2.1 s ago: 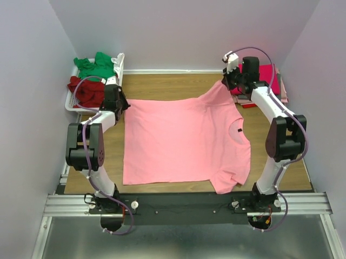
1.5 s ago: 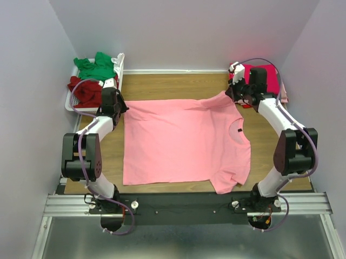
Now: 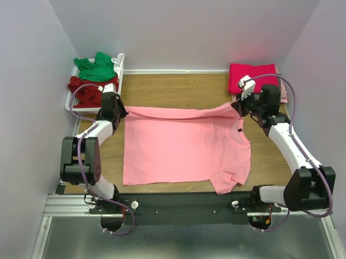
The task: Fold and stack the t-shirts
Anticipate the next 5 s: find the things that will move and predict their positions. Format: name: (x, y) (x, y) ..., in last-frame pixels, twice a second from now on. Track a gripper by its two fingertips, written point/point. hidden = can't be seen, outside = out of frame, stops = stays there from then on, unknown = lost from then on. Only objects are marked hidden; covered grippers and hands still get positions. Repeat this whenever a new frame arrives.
robot's left gripper: (123, 109)/(123, 109) (123, 110)/(123, 110) (123, 113)/(123, 113) (123, 116)/(123, 116) (114, 113)/(125, 109) (116, 109)/(128, 109) stops
robot's right gripper: (232, 104)/(232, 104) (233, 106)/(233, 106) (233, 109)/(233, 109) (234, 110)/(234, 110) (235, 113)/(235, 113) (234, 114)/(234, 114) (233, 120)/(233, 120) (232, 140)/(235, 136) (217, 132)/(223, 121) (196, 125)/(201, 118) (196, 127)/(200, 121)

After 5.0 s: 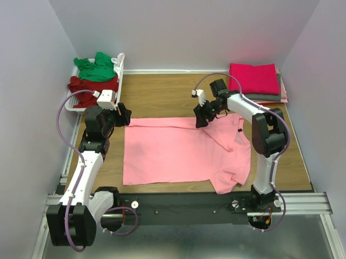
robot's right gripper: (196, 127)/(200, 121) (196, 128)/(200, 123) (197, 127)/(198, 126) (198, 131)/(198, 131) (199, 139)/(200, 135) (187, 133)/(188, 128) (155, 128)/(157, 124) (153, 128)/(156, 124) (152, 131)/(154, 128) (152, 136)/(154, 133) (151, 137)/(153, 133)

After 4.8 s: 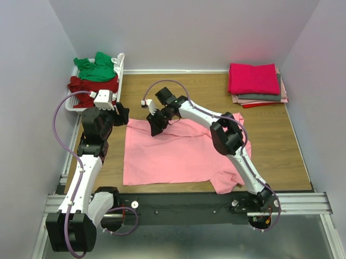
robot's left gripper: (115, 108)/(128, 108) (115, 108)/(128, 108) (115, 108)/(128, 108) (119, 109)/(130, 110) (130, 117)/(138, 118) (134, 119)/(141, 119) (139, 122)/(143, 122) (136, 126)/(140, 126) (136, 126)/(140, 126) (135, 125)/(138, 125) (134, 125)/(137, 125)
robot's right gripper: (152, 136)/(153, 133) (150, 140)/(152, 137) (149, 143)/(151, 139) (162, 129)/(164, 124) (233, 112)/(238, 111) (237, 114)/(240, 114) (237, 114)/(241, 114) (237, 116)/(241, 116) (236, 118)/(238, 118) (238, 111)/(238, 111) (239, 111)/(239, 111)

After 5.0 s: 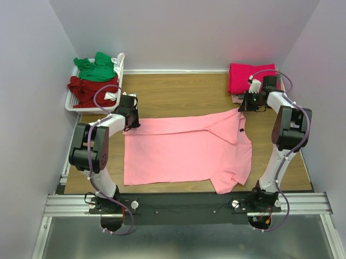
robot's left gripper: (134, 125)/(137, 125) (134, 124)/(138, 124) (128, 103)/(138, 104) (113, 103)/(129, 105) (114, 104)/(130, 106) stops
robot's right gripper: (239, 111)/(239, 111) (240, 109)/(241, 109) (234, 105)/(239, 102) (208, 124)/(210, 120) (210, 125)/(212, 120) (211, 124)/(213, 120) (213, 121)/(213, 121) (212, 131)/(212, 131) (206, 136)/(206, 136) (206, 135)/(207, 133) (234, 112)/(239, 111)

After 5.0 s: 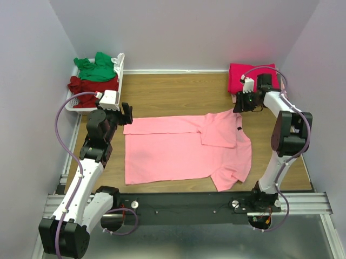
pink t-shirt: (189, 148) (189, 148) (191, 146) (191, 146) (191, 146) (191, 146) (191, 146) (191, 146) (191, 145) (192, 138) (195, 129)
robot's left gripper: (116, 104)/(131, 106) (116, 104)/(132, 106) (116, 105)/(132, 106) (122, 107)/(137, 109) (142, 115)/(151, 117) (143, 119)/(151, 120) (141, 123)/(150, 124) (140, 123)/(149, 123) (138, 122)/(146, 122) (134, 118)/(142, 118) (135, 113)/(143, 113)
robot's right gripper: (233, 112)/(238, 111) (235, 112)/(235, 112) (240, 110)/(240, 110) (239, 109)/(249, 108) (232, 116)/(240, 112) (233, 113)/(238, 112) (235, 112)/(244, 111) (237, 112)/(245, 112) (239, 111)/(239, 111) (240, 95)/(240, 95) (242, 84)/(242, 84)

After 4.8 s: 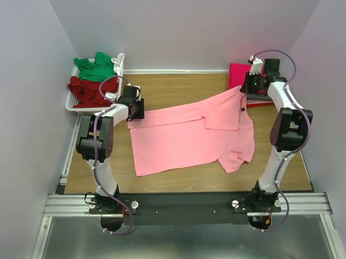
pink t-shirt: (193, 134) (197, 124) (197, 122) stops
robot's left gripper: (134, 117)/(142, 116) (136, 110)/(144, 110) (138, 104)/(147, 104) (125, 99)/(142, 100) (150, 142)/(161, 141) (153, 144)/(164, 144) (149, 133)/(161, 134) (147, 132)/(160, 133) stops
robot's right gripper: (241, 91)/(241, 91) (242, 82)/(242, 82) (241, 75)/(250, 74) (234, 101)/(247, 92) (224, 145)/(230, 132) (231, 148)/(237, 138) (235, 154)/(241, 146) (233, 157)/(237, 151) (231, 157)/(231, 157) (223, 154)/(225, 150) (250, 142)/(255, 140)

